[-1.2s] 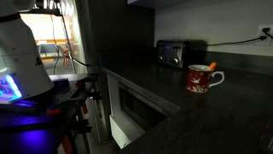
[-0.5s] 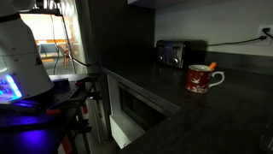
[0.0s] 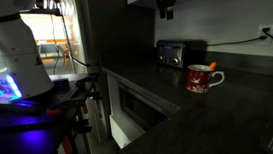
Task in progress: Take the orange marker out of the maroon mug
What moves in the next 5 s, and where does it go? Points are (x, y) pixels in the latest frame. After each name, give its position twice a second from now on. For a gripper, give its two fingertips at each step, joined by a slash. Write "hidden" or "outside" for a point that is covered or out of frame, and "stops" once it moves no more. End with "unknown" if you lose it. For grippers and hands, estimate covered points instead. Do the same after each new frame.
orange marker: (205, 75) (205, 75) (205, 75) (205, 75) (205, 75) (205, 75) (206, 76) (206, 72) (201, 53) (178, 47) (149, 52)
gripper: (171, 19)/(164, 18) (191, 48)/(181, 44) (201, 62)/(196, 59) (208, 67)/(203, 63) (206, 72)/(202, 68) (205, 73)/(203, 71) (208, 75)/(202, 71) (210, 72)/(207, 71) (212, 52)/(209, 51) (178, 40)/(175, 40) (151, 50)/(148, 49)

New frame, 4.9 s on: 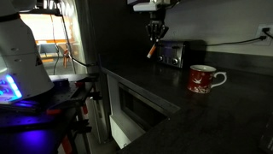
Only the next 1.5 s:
orange marker: (153, 49) (140, 61) (149, 64) (152, 71)
gripper: (157, 46)/(154, 45) (144, 59)/(142, 58) (152, 62)/(150, 61) (159, 63)/(152, 59)

